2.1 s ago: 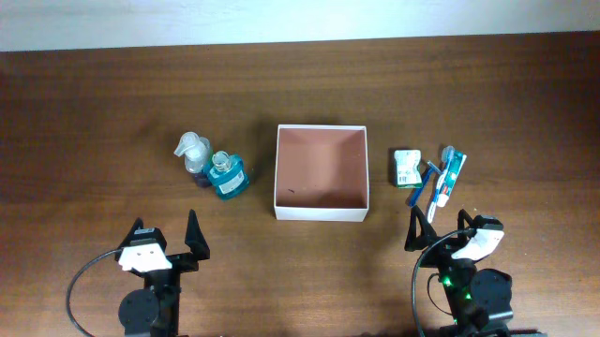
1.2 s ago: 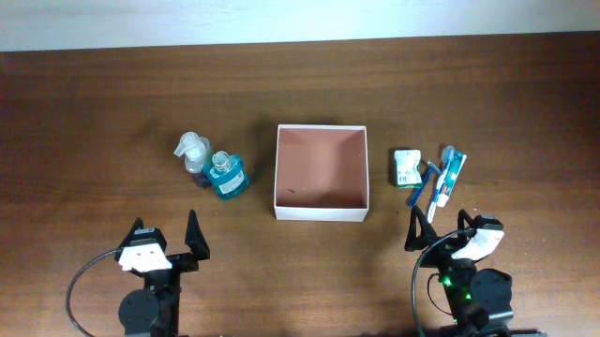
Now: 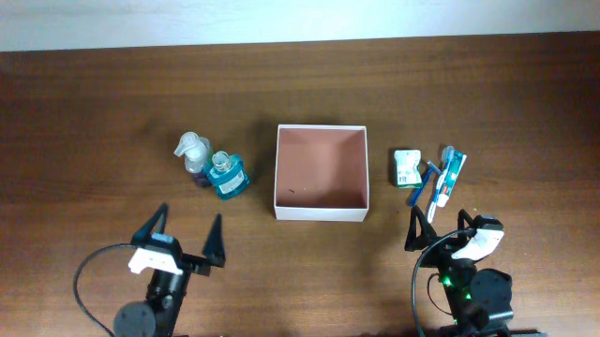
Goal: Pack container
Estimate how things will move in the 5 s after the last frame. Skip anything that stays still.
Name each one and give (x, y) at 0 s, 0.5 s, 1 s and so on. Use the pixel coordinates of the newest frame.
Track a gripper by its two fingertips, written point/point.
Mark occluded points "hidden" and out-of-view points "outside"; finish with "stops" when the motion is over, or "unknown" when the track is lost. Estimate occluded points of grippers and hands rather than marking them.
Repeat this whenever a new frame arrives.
robot's left gripper: (171, 202)/(219, 214) (182, 199)/(232, 224) (161, 166)/(211, 173) (189, 149)/(231, 155) (202, 151)/(239, 159) (211, 158)/(234, 162) (213, 161)/(233, 165) stops

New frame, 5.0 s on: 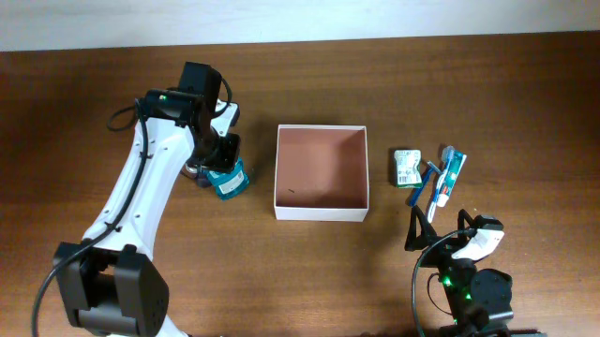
teal mouthwash bottle: (227, 176) (227, 163) (227, 131) (257, 112) (289, 118) (297, 127) (300, 131) stops
robot's left gripper: (216, 163)/(231, 166) (217, 163)/(229, 165) (214, 118)/(227, 120) (252, 101)/(264, 109) (282, 103)/(294, 112) (292, 112)/(302, 121) (298, 113)/(306, 122) (298, 119)/(306, 128) (291, 109)/(312, 134) (262, 97)/(296, 117) (171, 110)/(215, 115)

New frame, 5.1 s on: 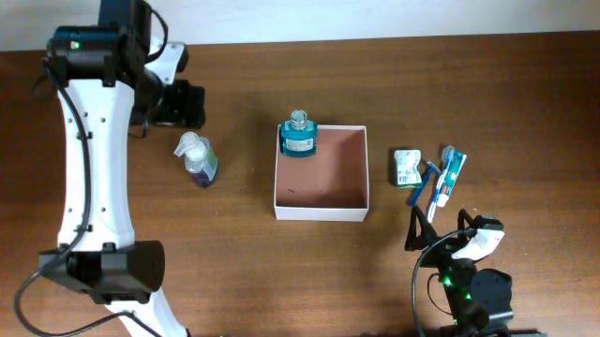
clear pump bottle with purple liquid: (198, 160) (198, 160) (198, 160) (198, 160) (198, 160) (198, 160) (198, 160) (197, 160) (197, 158) (203, 149) (221, 133)
robot's left gripper: (162, 118)/(206, 121) (167, 133)/(208, 134) (175, 138)/(209, 139) (180, 142)/(210, 143) (183, 144)/(209, 145) (182, 144)/(207, 145) (182, 146)/(204, 147) (186, 149)/(202, 149) (185, 146)/(198, 146) (186, 139)/(198, 139) (212, 126)/(225, 128)

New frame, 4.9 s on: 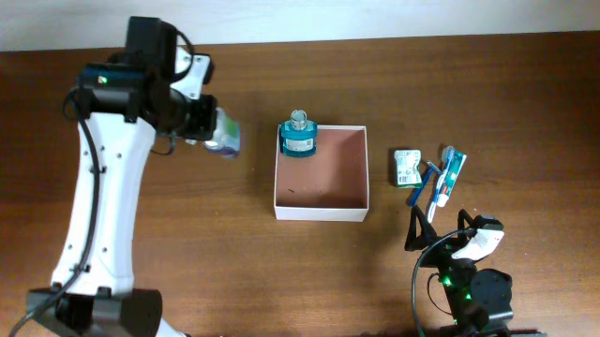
clear pump bottle with purple liquid: (216, 131) (245, 141) (273, 151) (286, 159) (287, 164) stops
robot's left gripper: (200, 125)/(214, 127) (249, 129)/(263, 131) (273, 139)/(287, 142) (279, 140)/(292, 142) (280, 143)/(293, 145) (270, 141)/(299, 147) (254, 117)/(287, 121) (138, 118)/(188, 109) (125, 121)/(175, 110) stops
robot's right gripper: (416, 207)/(456, 211) (416, 207)/(456, 211) (416, 207)/(456, 211) (416, 207)/(456, 211) (416, 207)/(456, 211) (416, 207)/(456, 211) (416, 207)/(456, 211) (416, 207)/(456, 211) (416, 207)/(456, 211) (419, 206)/(460, 212) (436, 200)/(481, 212)

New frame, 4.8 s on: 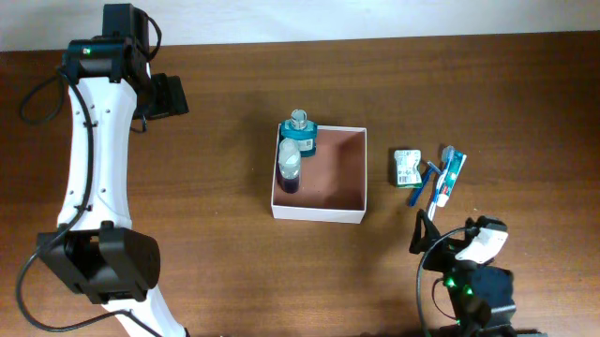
robot's right gripper: (421, 211)/(463, 219) (438, 171)/(492, 182) (415, 146)/(464, 152) (404, 166)/(433, 167) (393, 161)/(420, 161) (395, 178)/(424, 178) (392, 180)/(423, 180) (393, 178)/(422, 177) (393, 177)/(420, 175) (394, 173)/(420, 171) (392, 173)/(417, 171)

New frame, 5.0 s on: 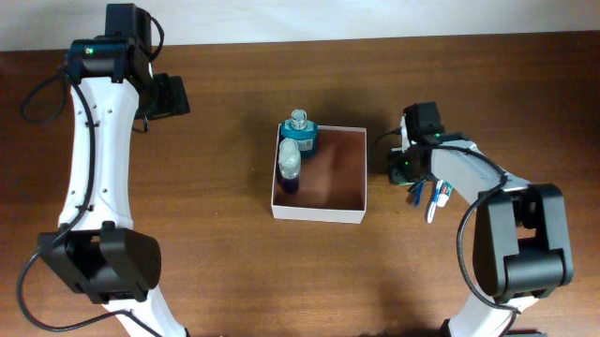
green and white soap packet: (404, 167) (391, 168) hidden hidden hidden hidden hidden (329, 183) stops
robot's right gripper: (392, 173)/(417, 171) (379, 176)/(407, 173) (386, 175)/(403, 175) (392, 182)/(401, 182) (382, 175)/(393, 175) (336, 172)/(346, 172) (328, 176)/(338, 176) (320, 177)/(341, 177) (317, 163)/(342, 161) (380, 147)/(410, 151) (397, 163)/(441, 174)

